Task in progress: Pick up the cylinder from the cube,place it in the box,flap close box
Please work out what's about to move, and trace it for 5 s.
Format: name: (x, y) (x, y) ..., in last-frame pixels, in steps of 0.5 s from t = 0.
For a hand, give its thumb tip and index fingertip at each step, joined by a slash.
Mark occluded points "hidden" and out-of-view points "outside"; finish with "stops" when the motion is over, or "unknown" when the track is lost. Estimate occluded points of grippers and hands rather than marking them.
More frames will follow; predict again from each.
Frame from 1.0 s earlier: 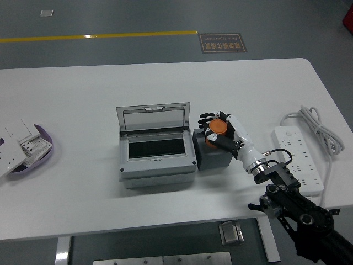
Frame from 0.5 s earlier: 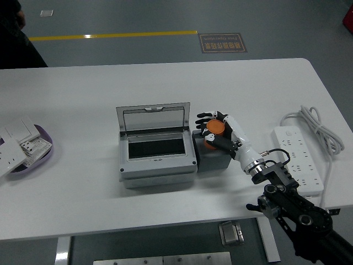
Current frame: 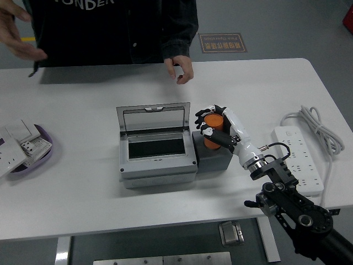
orange cylinder: (213, 131) (172, 135) (152, 142) (156, 145) (162, 150) stops
transparent hinged box lid: (154, 118) (154, 118) (154, 118) (154, 119) (154, 118) (154, 118) (154, 118) (154, 122) (156, 139) (157, 145) (157, 145)
white and black robot hand: (200, 128)/(195, 115) (156, 141)/(148, 131) (136, 153)/(127, 146) (141, 156)/(132, 142) (141, 156)/(131, 135) (127, 143)/(124, 119) (151, 105)/(151, 85) (156, 116)/(155, 96) (149, 141)/(146, 120) (165, 134)/(162, 114) (222, 95)/(222, 76)
human hand on the left: (29, 18)/(46, 56) (104, 81)/(98, 111) (131, 105)/(119, 132) (132, 105)/(118, 133) (132, 105)/(119, 132) (132, 105)/(119, 132) (132, 106)/(119, 133) (131, 107)/(119, 134) (133, 112)/(118, 139) (91, 87)/(80, 106) (34, 55)/(34, 64)
human hand on the right: (173, 77)/(179, 83) (171, 97)/(188, 115) (171, 104)/(191, 128) (173, 105)/(191, 128) (174, 103)/(191, 128) (173, 103)/(191, 126) (174, 103)/(191, 128) (173, 104)/(192, 128) (172, 108)/(196, 125) (140, 91)/(155, 99) (91, 61)/(95, 67)

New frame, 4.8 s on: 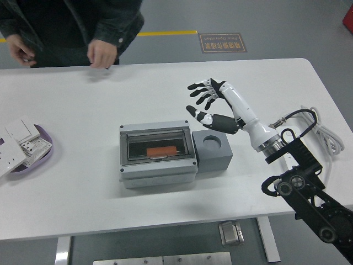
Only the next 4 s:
white and black robot hand: (186, 107)/(188, 88) (276, 77)/(275, 59) (288, 82)/(289, 66) (293, 86)/(296, 69) (289, 89)/(292, 71) (280, 92)/(283, 74) (264, 96)/(266, 78) (246, 99)/(246, 81) (239, 101)/(238, 82)

